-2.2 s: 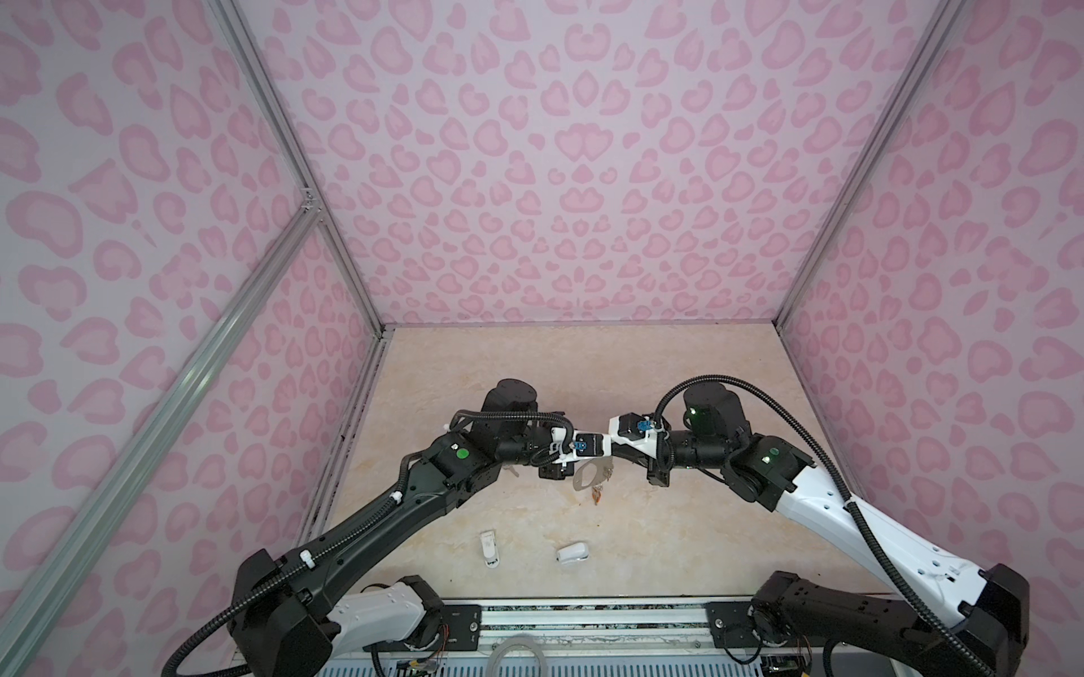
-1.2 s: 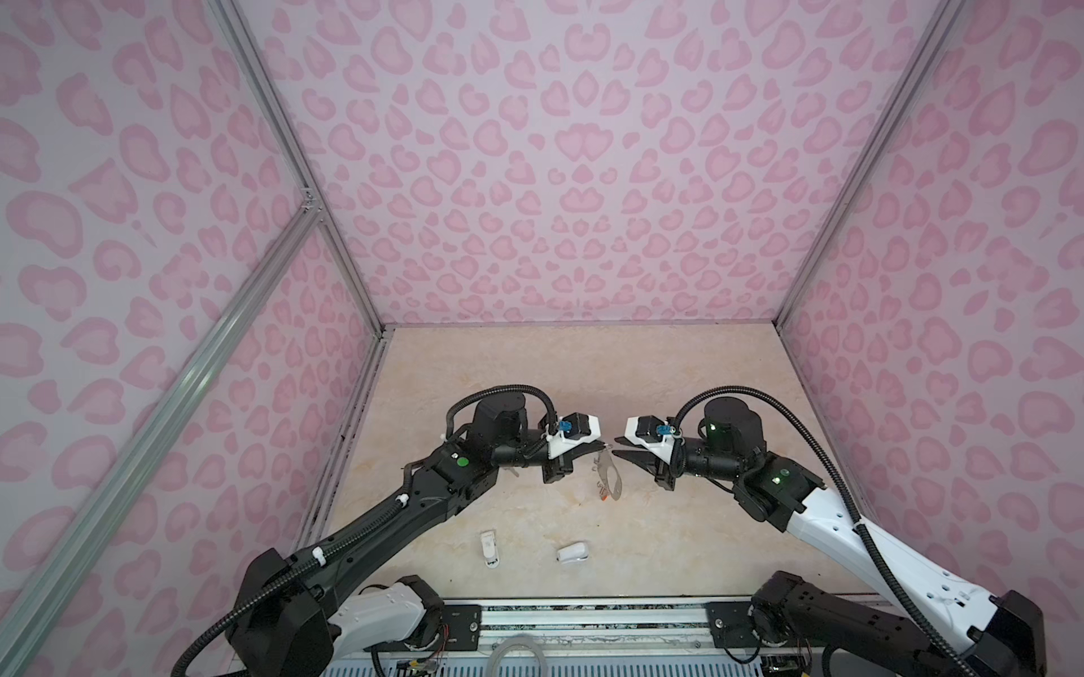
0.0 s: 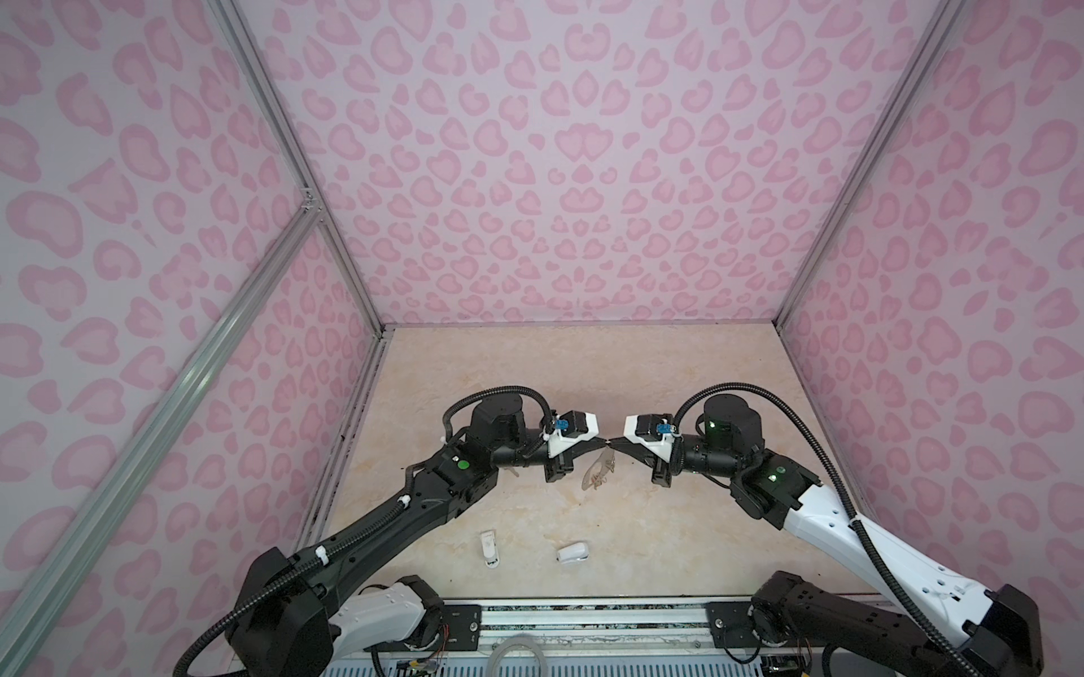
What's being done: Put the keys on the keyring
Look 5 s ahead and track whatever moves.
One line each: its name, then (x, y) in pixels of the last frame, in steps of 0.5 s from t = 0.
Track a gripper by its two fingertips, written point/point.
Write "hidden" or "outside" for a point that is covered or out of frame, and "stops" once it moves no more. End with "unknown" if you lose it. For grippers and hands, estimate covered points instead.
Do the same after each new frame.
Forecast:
robot's left gripper: (606, 444)/(606, 445) (603, 436)/(604, 445) (603, 448)/(603, 454) (604, 453)/(604, 453) (602, 464)/(602, 464) (604, 468)/(604, 468) (603, 470)/(603, 470) (601, 460)/(601, 460) stops
robot's right gripper: (609, 444)/(609, 443) (607, 451)/(607, 451) (606, 452)/(606, 452) (610, 460)/(612, 449) (622, 480)/(625, 465) (609, 480)/(612, 466) (602, 479)/(604, 467) (615, 480)/(618, 467) (611, 478)/(613, 471) stops

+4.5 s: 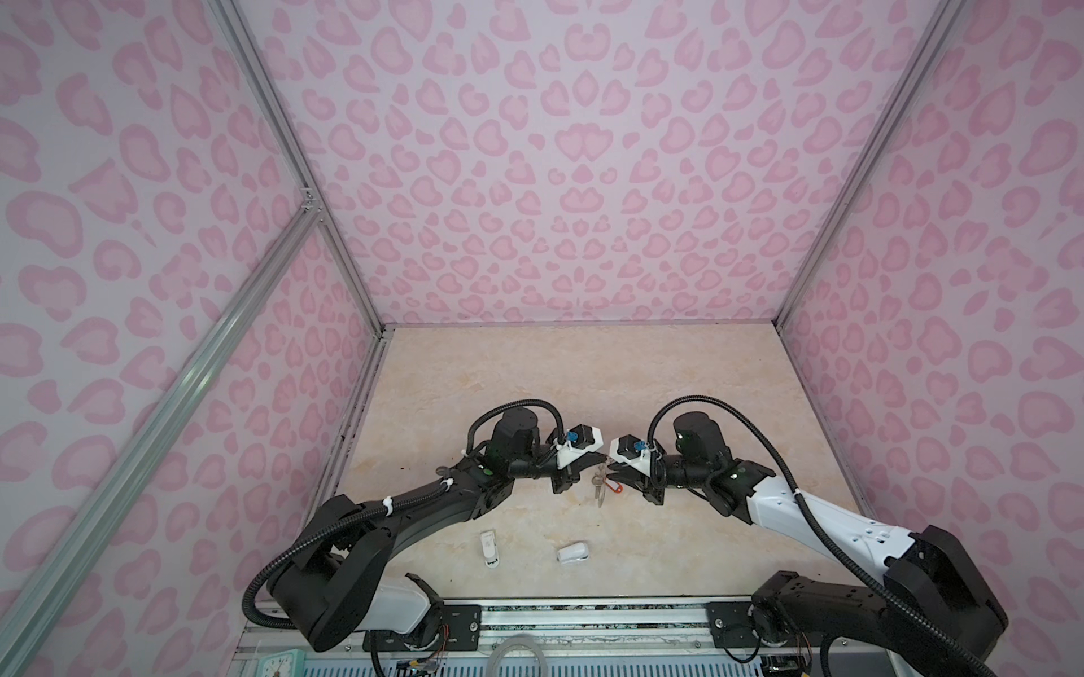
key with red tag: (610, 489) (605, 488) (603, 485) (600, 479) (583, 479) (605, 479) (622, 482) (604, 485) stops
robot's left gripper: (606, 460)/(606, 460) (607, 458)/(607, 458) (611, 448)/(611, 448) (613, 435)/(613, 435) (613, 435)/(613, 435) (612, 434)/(612, 434) (612, 436)/(612, 436) (606, 417)/(610, 432) (613, 433)/(614, 446) (615, 442)/(615, 447) (617, 445)/(617, 445)
robot's right gripper: (608, 476)/(609, 469) (612, 471)/(614, 462) (627, 459)/(629, 452) (619, 445)/(621, 437) (614, 444)/(616, 434) (615, 441)/(617, 432) (616, 438)/(616, 438) (619, 439)/(619, 439) (619, 446)/(619, 446) (618, 449)/(618, 449) (620, 455)/(622, 442)

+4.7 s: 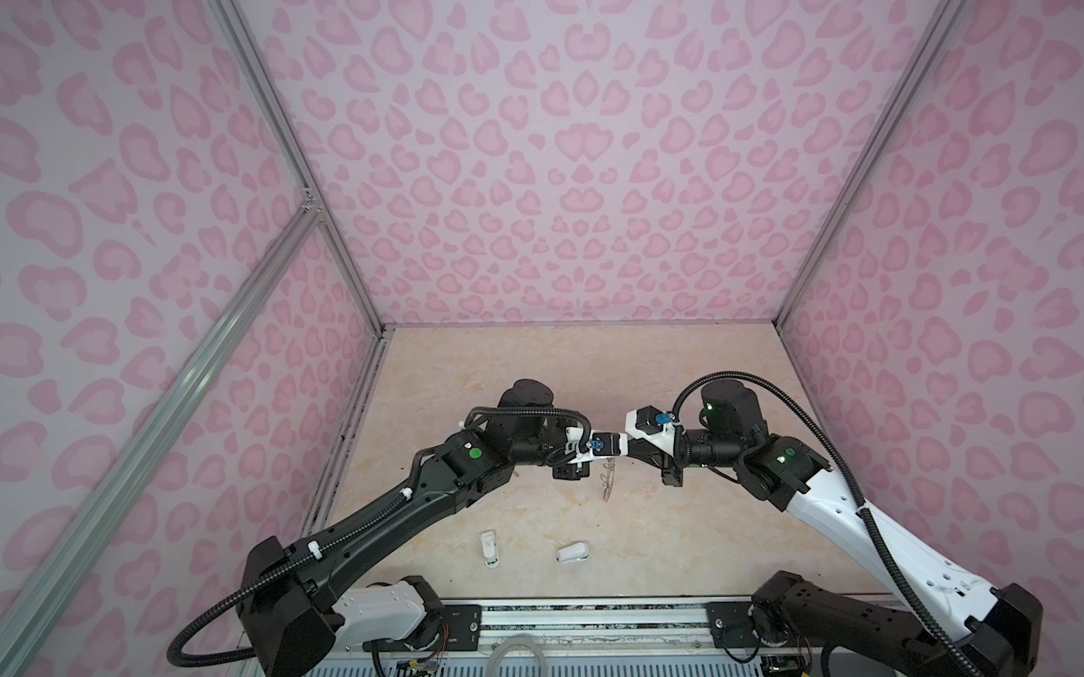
robot's left gripper: (616, 445)/(616, 447) (617, 441)/(617, 441) (617, 435)/(617, 435) (619, 438)/(619, 438) (585, 393)/(599, 423) (506, 428)/(532, 432) (503, 463)/(525, 463) (504, 464)/(521, 464) (504, 464)/(513, 464) (506, 463)/(507, 463) (514, 455)/(514, 455)

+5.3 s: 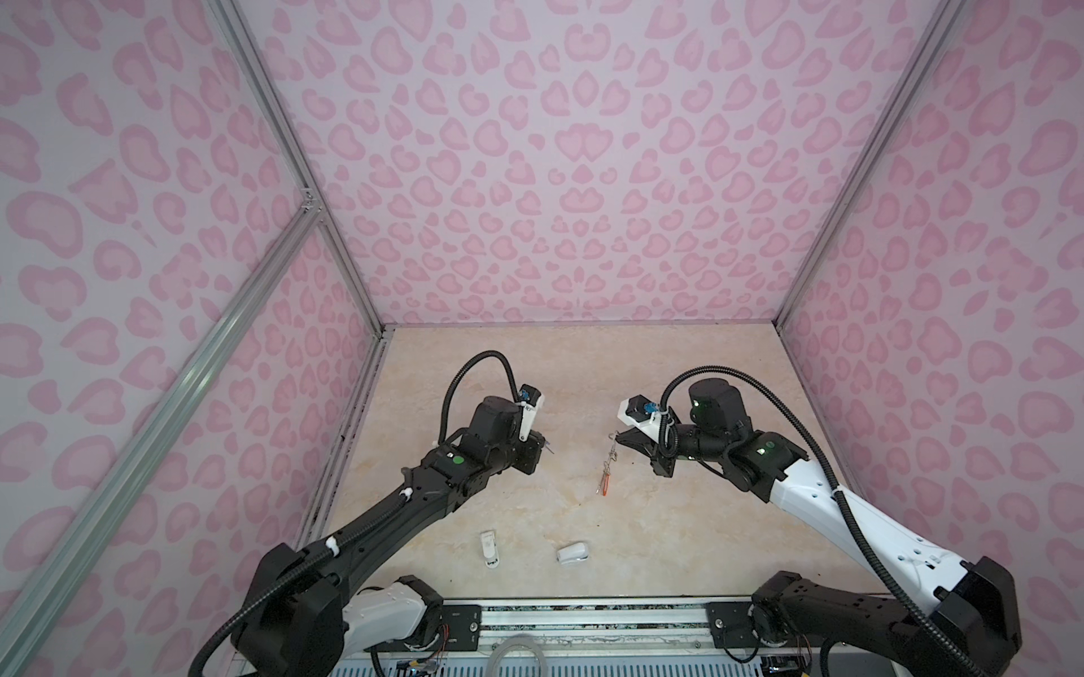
key with blue tag: (547, 447) (576, 440) (591, 445) (598, 448) (599, 446) (602, 446) (605, 451) (603, 458) stops
robot's left gripper: (539, 436)/(539, 436) (574, 429)/(574, 429) (591, 438)/(592, 438) (597, 435)/(598, 436) (602, 433)/(602, 434) (600, 429)/(600, 429) (594, 425)/(600, 435) (597, 431)/(601, 448) (602, 440)/(603, 448) stops

